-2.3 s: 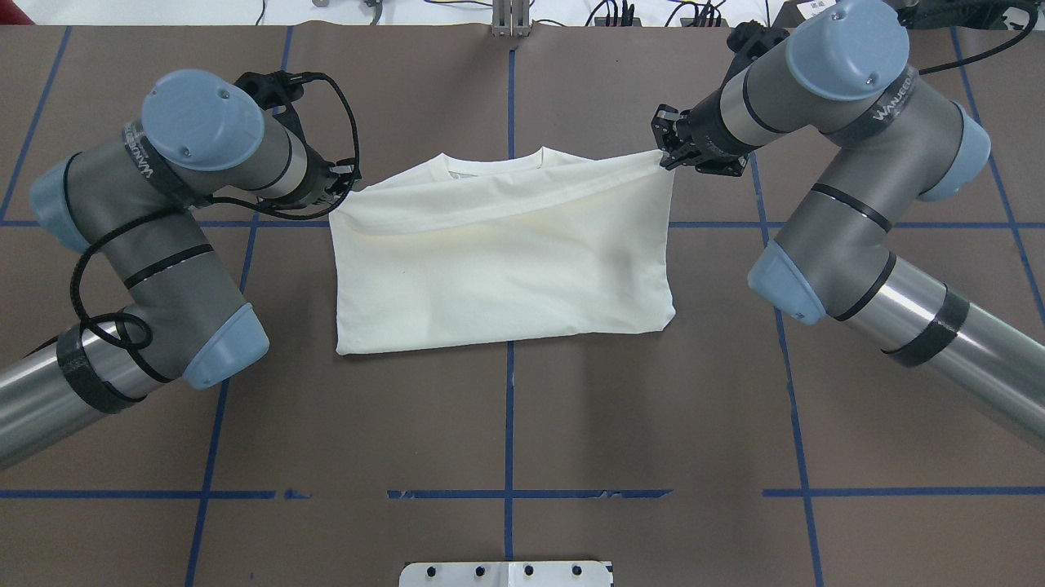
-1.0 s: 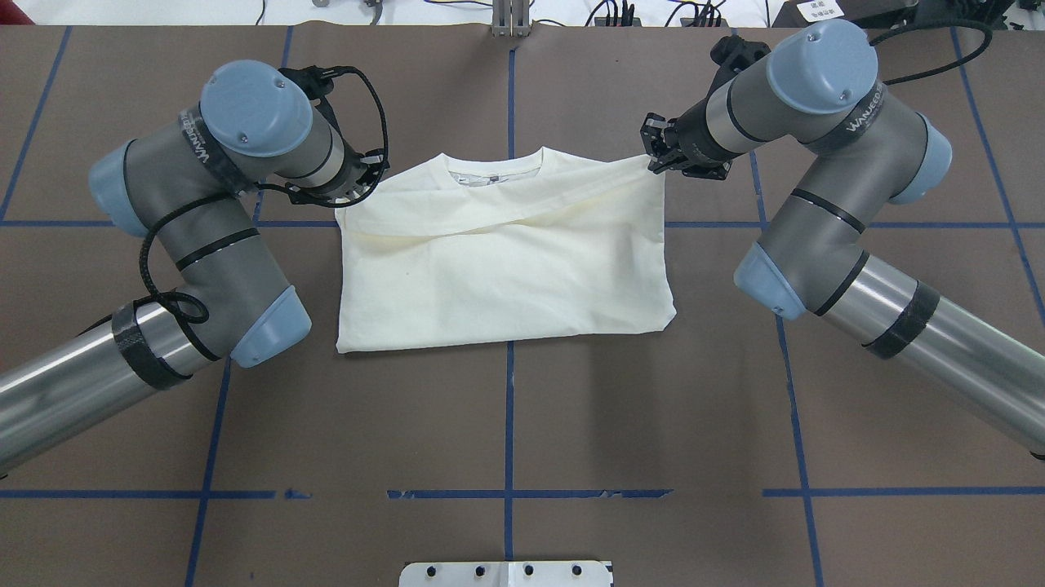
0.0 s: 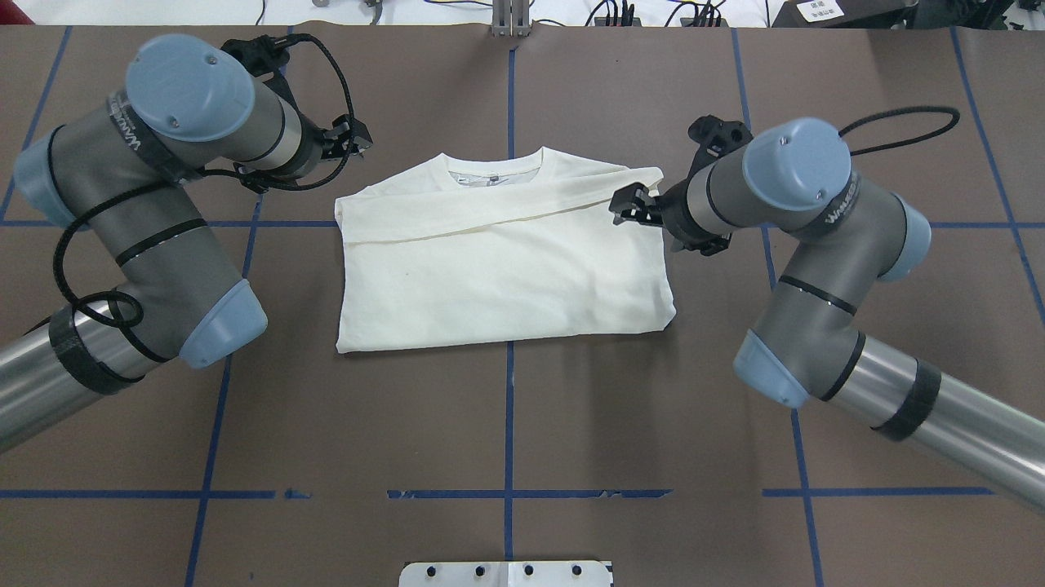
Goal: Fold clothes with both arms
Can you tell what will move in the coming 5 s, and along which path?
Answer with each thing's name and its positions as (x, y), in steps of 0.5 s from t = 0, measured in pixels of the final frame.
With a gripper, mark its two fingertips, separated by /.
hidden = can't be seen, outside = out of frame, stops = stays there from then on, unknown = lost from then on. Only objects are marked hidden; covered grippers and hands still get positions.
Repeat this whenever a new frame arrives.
cream T-shirt: (506, 254) (506, 254) (506, 254) (506, 254) (506, 254) (513, 262) (574, 333) (621, 432) (625, 440) stops
robot's left gripper: (296, 180)/(356, 156) (288, 182)/(350, 156) (286, 183)/(348, 157) (285, 183)/(348, 157) (286, 183)/(349, 157) (288, 181)/(351, 155) (291, 182)/(355, 155) (303, 196)/(366, 169) (346, 259)/(406, 230) (407, 390)/(458, 357) (410, 437)/(459, 405)
robot's right gripper: (619, 220)/(671, 244) (637, 272)/(689, 292) (635, 288)/(682, 305) (637, 298)/(675, 311) (647, 306)/(664, 311) (668, 321)/(669, 322) (709, 449)/(710, 449) outside (697, 563)/(732, 570) (675, 428)/(737, 455) (668, 407)/(729, 435)

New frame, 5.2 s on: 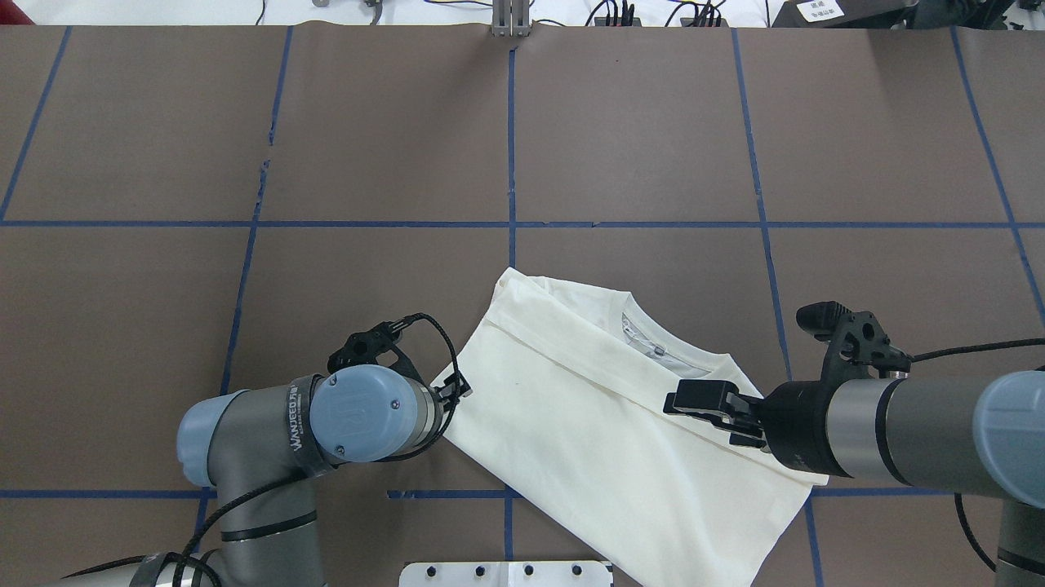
cream T-shirt: (625, 440) (624, 437) (622, 434) (583, 398) (534, 349) (511, 313) (500, 293) stops
robot's left gripper: (406, 429)/(452, 398) (411, 418)/(439, 400) (425, 403)/(426, 403) (401, 313)/(402, 312) (406, 205)/(407, 204) (415, 146)/(416, 146) (405, 133)/(425, 126) (363, 152)/(417, 135) (306, 187)/(372, 173) (294, 214)/(363, 200) (298, 222)/(368, 209)
robot's right gripper: (668, 405)/(728, 433) (667, 404)/(728, 432) (668, 404)/(728, 432) (667, 404)/(728, 432) (666, 401)/(726, 430) (656, 392)/(716, 420) (640, 384)/(698, 412) (615, 370)/(677, 390) (552, 363)/(619, 368) (528, 385)/(592, 383) (520, 405)/(584, 394)

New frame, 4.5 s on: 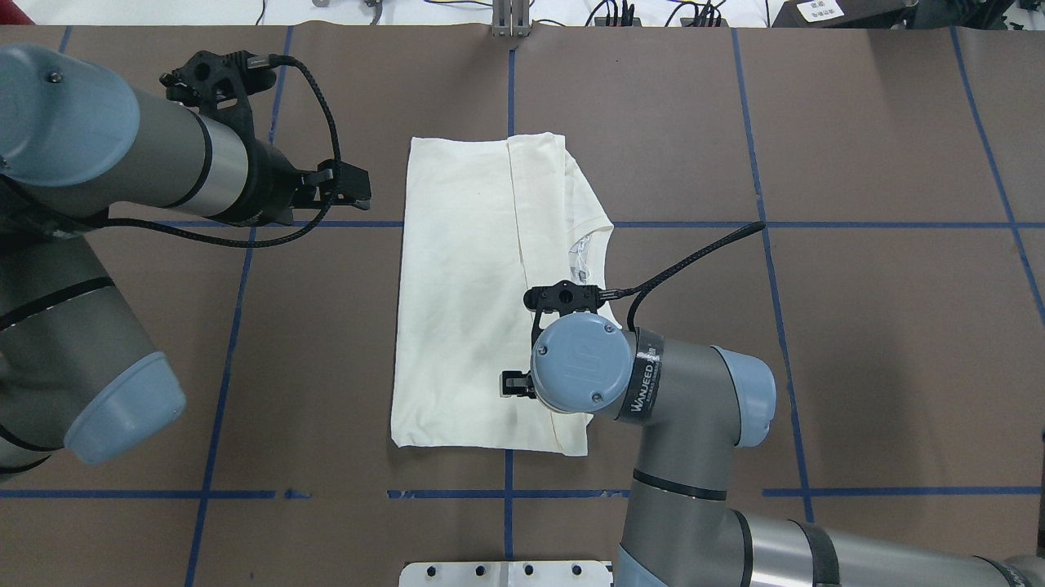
cream T-shirt: (500, 293) (500, 293) (500, 293) (500, 293) (500, 293) (500, 293) (500, 293) (503, 295) (510, 299) (521, 308) (522, 308)
robot's left gripper: (294, 215)/(364, 201) (299, 222)/(368, 209) (301, 226)/(371, 213) (302, 228)/(372, 215) stops
robot's right gripper: (527, 387)/(591, 385) (520, 406)/(584, 394) (533, 433)/(581, 413) (547, 448)/(588, 429) (559, 451)/(585, 439) (564, 448)/(575, 442) (568, 443)/(568, 443) (579, 429)/(580, 429) (633, 432)/(634, 432) (654, 425)/(657, 424) (611, 365)/(653, 350)

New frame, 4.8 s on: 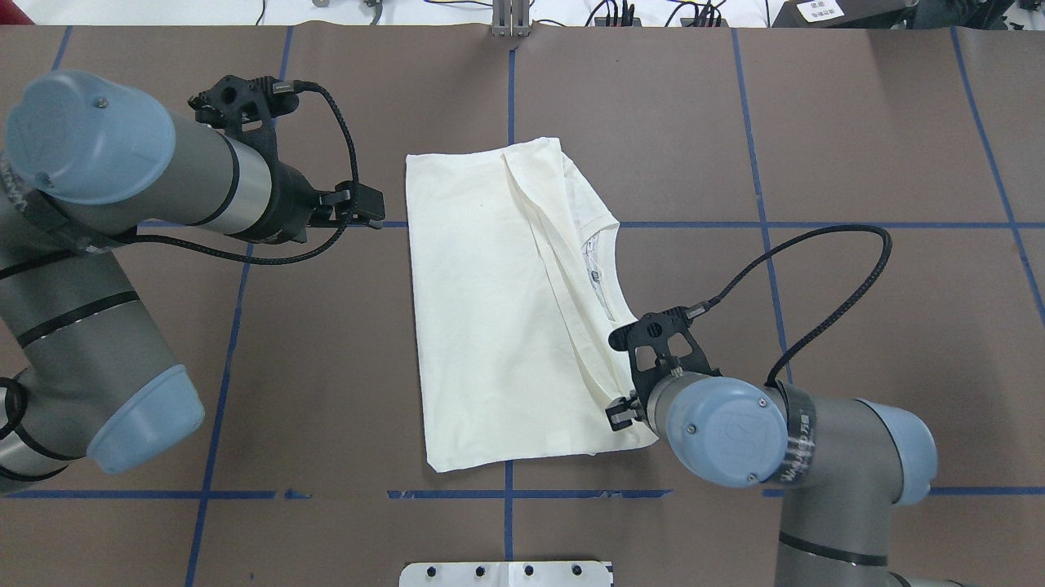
robot's right gripper: (636, 395)/(661, 386) (578, 316)/(639, 294) (564, 319)/(622, 297) (581, 354)/(638, 331) (582, 376)/(639, 353) (588, 384)/(644, 360) (599, 375)/(655, 352) (612, 368)/(669, 346) (615, 360)/(672, 339) (665, 328)/(723, 305) (643, 290)/(703, 266)

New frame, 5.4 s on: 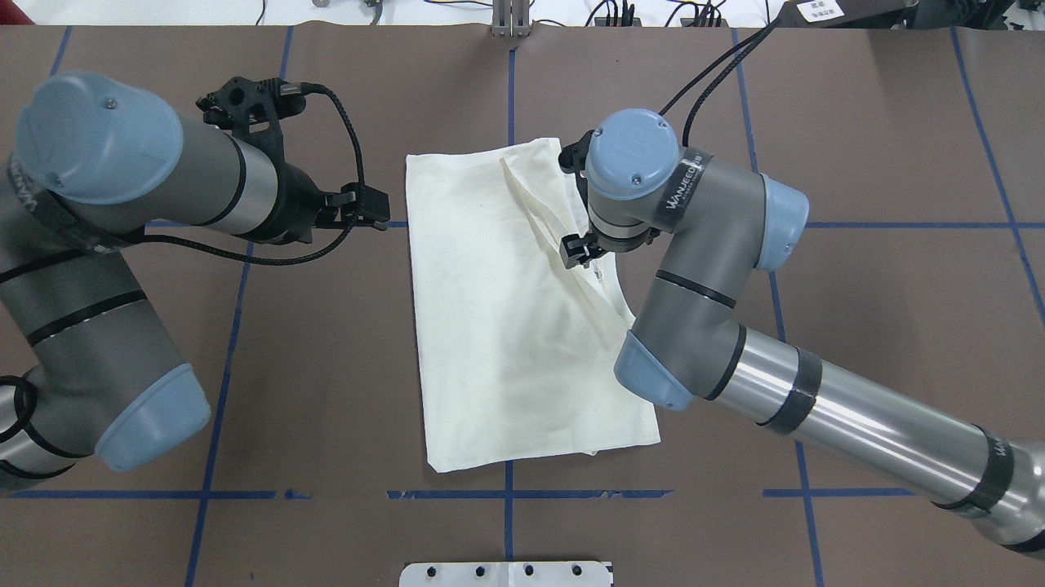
robot's left gripper: (313, 233)/(381, 222) (311, 234)/(379, 223) (311, 234)/(379, 223) (311, 234)/(380, 223) (311, 234)/(380, 223) (312, 234)/(380, 223) (313, 233)/(381, 222) (314, 233)/(382, 222) (312, 232)/(381, 222) (274, 221)/(343, 218) (251, 220)/(320, 220)
robot's right gripper: (586, 262)/(643, 239) (561, 256)/(616, 234) (561, 273)/(615, 251) (570, 278)/(623, 257) (578, 275)/(631, 253) (591, 267)/(644, 246) (643, 249)/(696, 226) (630, 216)/(686, 193) (564, 177)/(620, 157) (521, 173)/(573, 155) (505, 191)/(542, 177)

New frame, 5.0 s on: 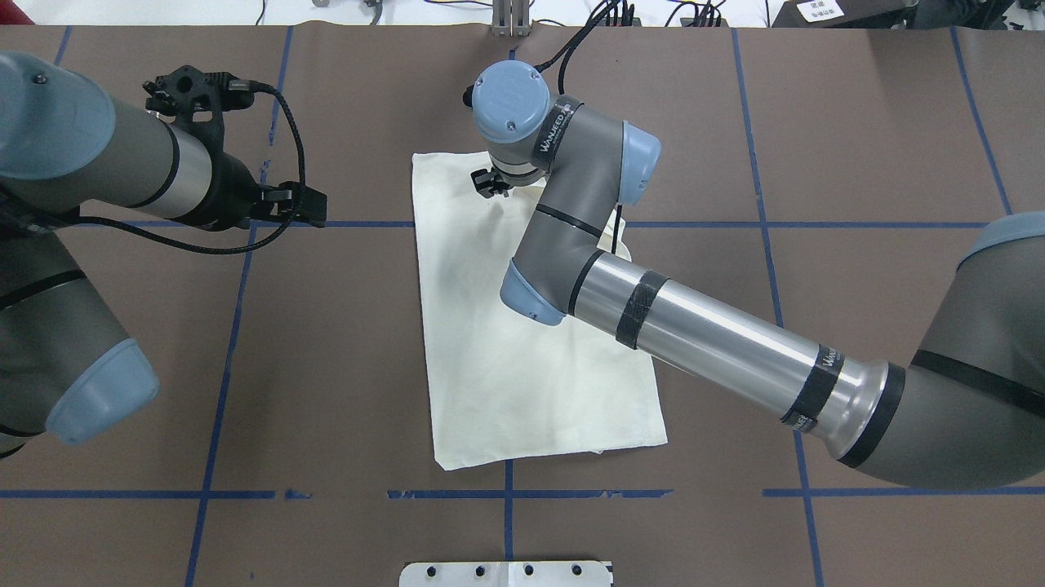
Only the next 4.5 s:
cream T-shirt: (532, 307) (532, 307) (532, 307) (532, 307) (532, 307) (532, 307) (539, 300) (546, 292) stops
robot's left gripper: (251, 220)/(320, 219) (251, 221)/(319, 221) (251, 222)/(319, 222) (251, 223)/(319, 222) (252, 223)/(320, 222) (253, 223)/(321, 222) (257, 222)/(325, 221) (263, 222)/(332, 218) (278, 223)/(347, 215) (350, 318)/(413, 292)
robot's right gripper: (506, 191)/(544, 176) (517, 184)/(524, 181) (517, 182)/(526, 178) (506, 186)/(534, 175) (514, 188)/(530, 181) (527, 176)/(528, 175) (589, 143)/(589, 142) (646, 126)/(648, 125) (621, 129)/(652, 111) (589, 144)/(643, 126)

